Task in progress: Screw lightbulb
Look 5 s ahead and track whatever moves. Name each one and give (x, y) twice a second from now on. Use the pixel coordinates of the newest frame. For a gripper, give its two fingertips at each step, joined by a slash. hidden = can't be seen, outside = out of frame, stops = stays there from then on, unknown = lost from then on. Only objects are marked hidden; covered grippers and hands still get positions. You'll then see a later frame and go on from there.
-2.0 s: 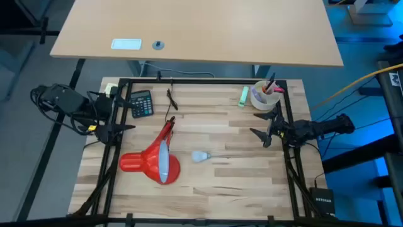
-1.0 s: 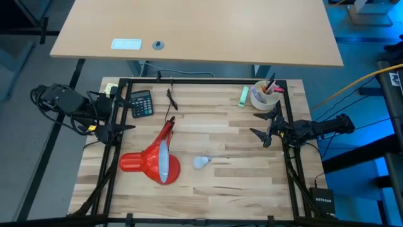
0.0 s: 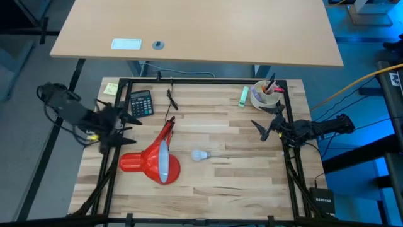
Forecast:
white lightbulb: (200, 155) (200, 154) (200, 157) (201, 160) (201, 160) (200, 158) (201, 155) (203, 149) (205, 143) stops
robot's left gripper: (142, 123)/(137, 140) (134, 141)/(134, 155) (136, 171)/(140, 184) (147, 186)/(154, 197) (159, 185)/(169, 194) (186, 181)/(193, 191) (195, 155)/(203, 165) (195, 147)/(204, 158) (194, 147)/(203, 156) (194, 143)/(204, 152) (186, 146)/(197, 154)
robot's right gripper: (251, 121)/(259, 108) (250, 127)/(254, 115) (251, 128)/(253, 117) (250, 132)/(250, 123) (242, 151)/(240, 138) (230, 163)/(228, 149) (219, 168)/(217, 155) (215, 164)/(214, 150) (214, 157)/(215, 143) (213, 167)/(213, 153) (214, 161)/(215, 147)

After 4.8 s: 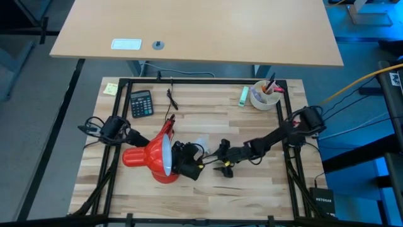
robot's left gripper: (192, 147)/(201, 156) (184, 139)/(194, 146) (184, 141)/(194, 147) (184, 142)/(195, 149) stops
robot's right gripper: (214, 168)/(214, 154) (209, 160)/(210, 147) (217, 162)/(217, 148) (205, 139)/(205, 125) (200, 145)/(195, 133) (209, 151)/(203, 140) (211, 150)/(206, 138) (209, 151)/(204, 139) (209, 155)/(204, 143) (208, 157)/(203, 147) (208, 158)/(203, 148)

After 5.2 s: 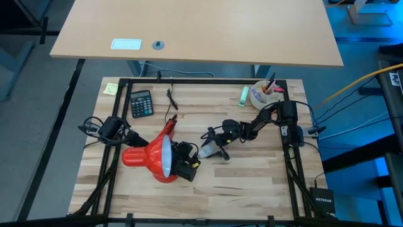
white lightbulb: (208, 150) (207, 153) (207, 152) (208, 151) (213, 148) (214, 143) stops
red desk lamp: (156, 156) (156, 156) (156, 156) (155, 156) (150, 158) (143, 159) stops
robot's left gripper: (186, 144)/(196, 152) (186, 144)/(196, 152) (186, 144)/(196, 152) (186, 145)/(196, 153) (186, 161)/(192, 174) (176, 174)/(181, 188) (162, 187)/(168, 201) (135, 177)/(145, 186) (141, 157)/(154, 163) (145, 144)/(158, 148) (155, 143)/(166, 148)
robot's right gripper: (209, 159)/(203, 148) (210, 161)/(204, 150) (208, 160)/(202, 149) (207, 158)/(203, 149) (213, 154)/(209, 145) (215, 147)/(211, 137) (216, 145)/(213, 135) (216, 150)/(213, 140) stops

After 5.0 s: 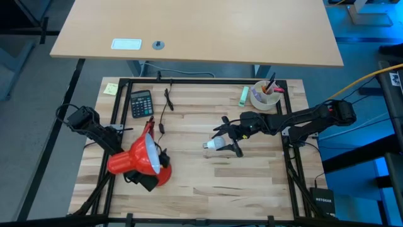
white lightbulb: (215, 144) (215, 144) (215, 144) (215, 144) (213, 142) (212, 141) (211, 137) stops
red desk lamp: (142, 159) (145, 160) (147, 161) (149, 161) (149, 161) (149, 161) (151, 162) (154, 160) (151, 161) stops
robot's left gripper: (155, 143)/(166, 148) (166, 148)/(174, 154) (173, 145)/(181, 153) (172, 147)/(180, 155) (164, 152)/(170, 162) (153, 156)/(157, 167) (157, 153)/(161, 164) (157, 148)/(163, 163) (150, 153)/(153, 169) (137, 151)/(139, 167) (130, 140)/(126, 155)
robot's right gripper: (216, 149)/(213, 139) (216, 149)/(213, 139) (216, 149)/(213, 139) (216, 149)/(213, 139) (215, 148)/(211, 138) (213, 147)/(210, 136) (212, 144)/(209, 133) stops

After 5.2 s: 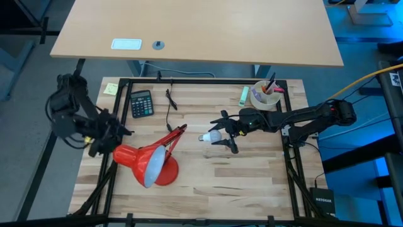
white lightbulb: (211, 136) (209, 133) (208, 132) (207, 133) (207, 134) (207, 135) (204, 140) (188, 151) (172, 157) (166, 158) (167, 160)
red desk lamp: (150, 161) (150, 161) (150, 161) (150, 161) (150, 161) (151, 161) (151, 159) (152, 158) (153, 155) (154, 154) (156, 154)
robot's left gripper: (131, 134)/(124, 149) (124, 129)/(110, 145) (124, 134)/(110, 150) (123, 135)/(105, 154) (129, 138)/(115, 161) (134, 144)/(122, 168) (136, 145)/(129, 161) (137, 143)/(130, 159) (137, 143)/(130, 159) (143, 139)/(138, 155) (145, 141)/(140, 156)
robot's right gripper: (212, 143)/(209, 132) (209, 140)/(208, 129) (207, 138)/(205, 127) (206, 142)/(204, 130) (206, 142)/(204, 130) (206, 141)/(203, 129) (207, 146)/(206, 131) (187, 161)/(187, 146) (169, 164)/(169, 149) (164, 162)/(164, 148) (170, 161)/(167, 154)

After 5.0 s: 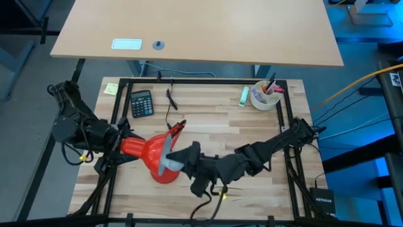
robot's left gripper: (145, 141)/(140, 156) (146, 145)/(139, 159) (145, 146)/(139, 160) (143, 144)/(135, 158) (141, 149)/(132, 163) (144, 146)/(136, 159) (144, 147)/(135, 160) (148, 145)/(140, 157) (153, 146)/(146, 160) (156, 144)/(150, 158) (156, 144)/(150, 160)
robot's right gripper: (170, 161)/(167, 154) (168, 157)/(163, 157) (166, 153)/(161, 155) (171, 155)/(166, 155) (166, 159)/(163, 157) (165, 157)/(160, 158) (165, 155)/(161, 156) (163, 153)/(158, 154) (161, 156)/(158, 153) (159, 165)/(158, 154) (155, 171)/(157, 154)

